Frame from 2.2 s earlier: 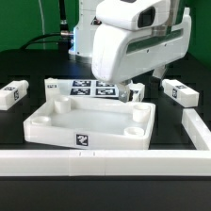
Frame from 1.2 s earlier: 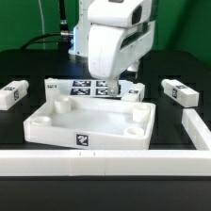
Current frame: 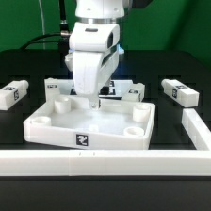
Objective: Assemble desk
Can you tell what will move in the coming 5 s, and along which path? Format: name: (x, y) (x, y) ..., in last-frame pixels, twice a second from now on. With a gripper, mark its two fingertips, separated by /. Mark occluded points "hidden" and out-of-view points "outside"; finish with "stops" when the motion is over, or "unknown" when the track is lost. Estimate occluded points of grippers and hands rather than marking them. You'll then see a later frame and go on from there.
white square tabletop: (91, 122) (91, 122) (92, 120) (95, 120) (106, 124) (113, 127) (123, 130) (132, 133) stops
gripper: (95, 108)/(102, 96) (90, 113)/(99, 101) (94, 108)/(95, 106) (95, 107)/(95, 106) (100, 112)/(100, 111) (102, 113)/(102, 111) (112, 117)/(112, 116) (116, 120)/(115, 119) (116, 121)/(116, 107) (118, 98)/(124, 87) (130, 90)/(144, 82)

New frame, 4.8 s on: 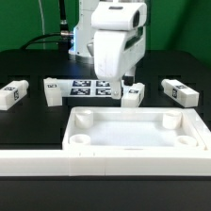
gripper: (118, 98)/(125, 87) (163, 92)/(179, 84) (160, 89)/(180, 82) (172, 87)/(196, 82) (168, 82)/(193, 79) (168, 84)/(193, 80) (168, 86)/(192, 82) (173, 86)/(199, 83) (172, 86)/(197, 82) (171, 93)/(196, 89) (170, 96)/(195, 92)

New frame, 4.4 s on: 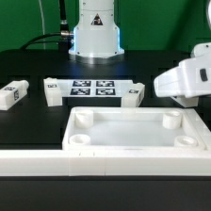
white table leg with tags: (181, 93) (180, 93) (179, 92) (179, 92) (181, 72) (184, 63) (187, 62) (189, 57) (192, 64) (194, 69) (196, 73)
gripper: (171, 92)/(197, 88) (171, 96)/(195, 92) (174, 95)/(189, 93) (176, 94)/(187, 92) (175, 68)/(187, 66) (177, 69)/(189, 66) (180, 62)/(193, 60) (181, 55)/(195, 52) (185, 58)/(200, 57) (183, 55)/(198, 54) (182, 62)/(198, 60)

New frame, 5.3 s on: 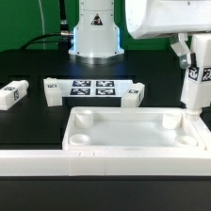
white table leg with tags: (198, 75) (199, 83) (197, 91) (191, 97) (192, 98) (194, 99) (194, 100) (193, 103) (193, 104) (195, 104) (199, 104)
gripper: (191, 67)/(207, 65) (190, 76)/(206, 74) (193, 82)/(209, 80) (183, 90)/(199, 88) (183, 90)/(199, 88) (186, 91)/(201, 88) (185, 92)/(201, 90) (186, 96)/(201, 93) (185, 96)/(201, 94) (180, 96)/(205, 93) (175, 97)/(209, 93)

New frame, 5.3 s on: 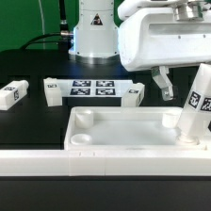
white table leg with tags: (199, 104) (199, 104) (199, 104) (199, 104) (199, 104) (199, 104) (199, 104) (198, 104) (195, 103) (191, 103) (188, 103)
gripper: (175, 98)/(209, 94) (180, 81)/outside (185, 81)/outside (187, 82)/outside (185, 82)/outside (185, 83)/outside (188, 89)/outside (194, 88)/outside (189, 90)/(207, 86) (185, 89)/(205, 87) (180, 89)/(202, 88)

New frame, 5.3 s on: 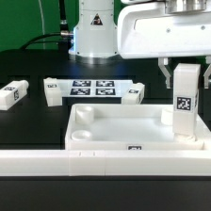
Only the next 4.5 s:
white table leg with tags: (186, 103) (188, 103) (189, 102) (191, 102) (191, 102) (191, 102) (191, 102) (191, 102) (191, 102) (189, 103)
gripper: (177, 88)/(198, 88) (183, 87)/(201, 89) (192, 87)/(205, 89) (192, 87)/(209, 90) (181, 88)/outside (170, 87)/outside (176, 86)/outside (184, 86)/(206, 83) (184, 86)/(203, 84) (179, 85)/(200, 86)

